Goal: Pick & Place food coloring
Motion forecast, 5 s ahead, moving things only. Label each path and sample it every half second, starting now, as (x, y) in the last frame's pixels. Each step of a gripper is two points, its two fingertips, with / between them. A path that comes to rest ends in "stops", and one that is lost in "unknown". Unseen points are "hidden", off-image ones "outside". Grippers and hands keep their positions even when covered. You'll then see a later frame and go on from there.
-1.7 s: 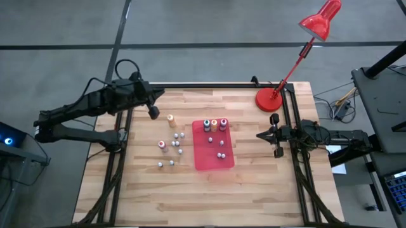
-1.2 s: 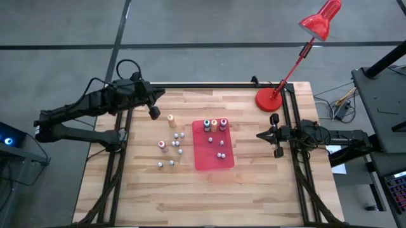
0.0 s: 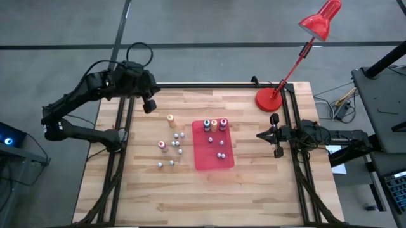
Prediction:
robot's left gripper: (160, 87)/(160, 87) (160, 90)/(160, 90) (160, 97)/(161, 97) (162, 99)/(162, 99) (160, 95)/(163, 103) (161, 102)/(163, 110) (167, 108)/(168, 115) (171, 110)/(171, 118) (171, 110)/(172, 118) (172, 111)/(173, 118) (171, 114)/(171, 122)

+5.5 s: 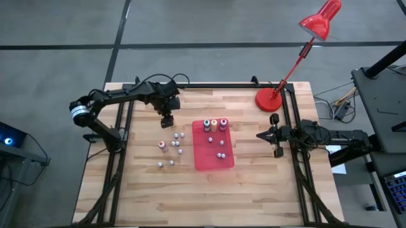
orange food coloring bottle: (171, 121) (171, 121) (171, 120) (173, 117) (176, 111) (183, 113) (189, 117) (193, 120) (196, 123) (198, 125) (200, 125)
robot's left gripper: (173, 113)/(173, 120) (172, 113)/(173, 119) (173, 114)/(173, 118) (174, 113)/(174, 116) (177, 106)/(178, 109) (184, 106)/(185, 110) (188, 111)/(188, 115) (194, 111)/(194, 115) (197, 115)/(197, 119) (198, 118)/(198, 122) (201, 118)/(200, 122)

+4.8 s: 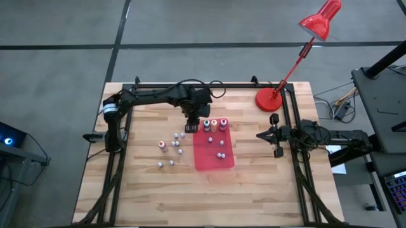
robot's left gripper: (199, 118)/(199, 122) (202, 118)/(201, 121) (203, 118)/(202, 122) (203, 119)/(203, 123) (205, 119)/(205, 123) (205, 119)/(205, 123) (204, 121)/(204, 124) (206, 120)/(206, 124) stops

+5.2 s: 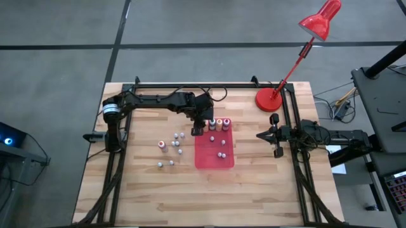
robot's left gripper: (207, 119)/(207, 124) (207, 119)/(207, 124) (208, 118)/(207, 123) (208, 117)/(207, 123) (206, 115)/(205, 125) (201, 112)/(199, 122) (192, 111)/(191, 121) (175, 116)/(176, 125) (163, 127)/(163, 137) (160, 132)/(157, 141) (165, 135)/(160, 144)

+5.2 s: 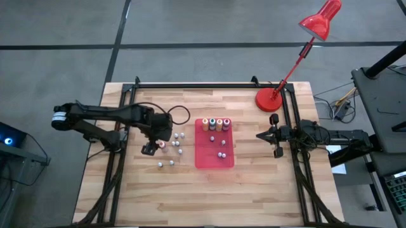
pink food coloring bottle: (163, 146) (163, 146) (163, 146) (163, 146) (163, 146) (165, 145) (166, 142) (174, 137) (187, 132) (196, 129) (199, 127)
robot's left gripper: (166, 137)/(162, 146) (165, 138)/(161, 148) (166, 139)/(163, 149) (166, 140)/(163, 149) (166, 140)/(164, 148) (166, 142)/(165, 146) (168, 138)/(168, 142) (176, 133)/(175, 137) (188, 127)/(186, 131) (197, 123)/(196, 127) (199, 122)/(198, 126)

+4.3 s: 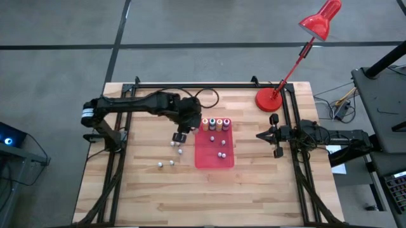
robot's left gripper: (194, 124)/(193, 128) (199, 121)/(198, 125) (199, 122)/(199, 126) (201, 120)/(201, 124) (201, 121)/(202, 125) (200, 124)/(201, 128) stops

